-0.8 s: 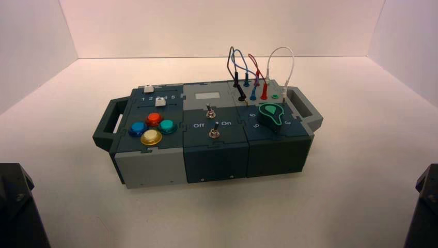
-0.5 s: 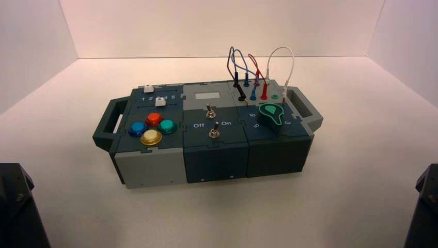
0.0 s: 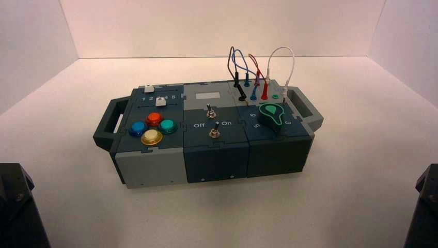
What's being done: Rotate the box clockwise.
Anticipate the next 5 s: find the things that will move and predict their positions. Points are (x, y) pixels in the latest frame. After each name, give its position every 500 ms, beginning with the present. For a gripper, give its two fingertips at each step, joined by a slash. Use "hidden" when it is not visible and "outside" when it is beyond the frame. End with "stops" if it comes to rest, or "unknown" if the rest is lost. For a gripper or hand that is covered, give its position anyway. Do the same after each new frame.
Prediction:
grey control box with buttons and wires: (211, 130) (211, 130) (211, 130) (211, 130) (211, 130) (211, 130) (211, 130) (211, 130) (216, 129) (221, 127) (227, 126)
robot's left gripper: outside (125, 32)/(125, 32) (123, 93)/(123, 93) (118, 138)/(118, 138) (138, 161)/(138, 161) (146, 174)/(146, 174) (156, 183)/(156, 183) (154, 189)/(154, 189) (142, 157)/(142, 157) (149, 135)/(150, 136) (152, 132)/(152, 132)
robot's right gripper: outside outside (281, 6)/(282, 6) (251, 44)/(251, 44) (246, 69)/(246, 69) (244, 81)/(245, 81) (246, 86)/(246, 86) (248, 90)/(249, 90) (256, 94)/(257, 94) (267, 99)/(267, 99) (275, 100)/(276, 100)

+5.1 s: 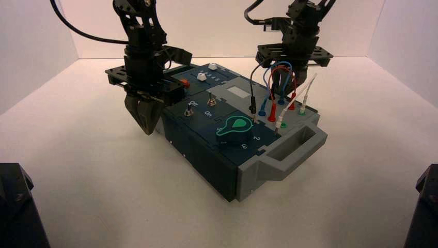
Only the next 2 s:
grey control box with buttons and wires: (229, 126) (231, 123) (223, 120) (211, 118) (205, 119)
robot's left gripper: (153, 132)/(153, 132) (158, 122)/(159, 122) (165, 108)/(165, 109) (174, 89)/(175, 89) (167, 84)/(167, 84)
robot's right gripper: (276, 101)/(276, 101) (279, 105)/(279, 105) (279, 113)/(279, 113) (266, 123)/(266, 123) (272, 116)/(273, 116)

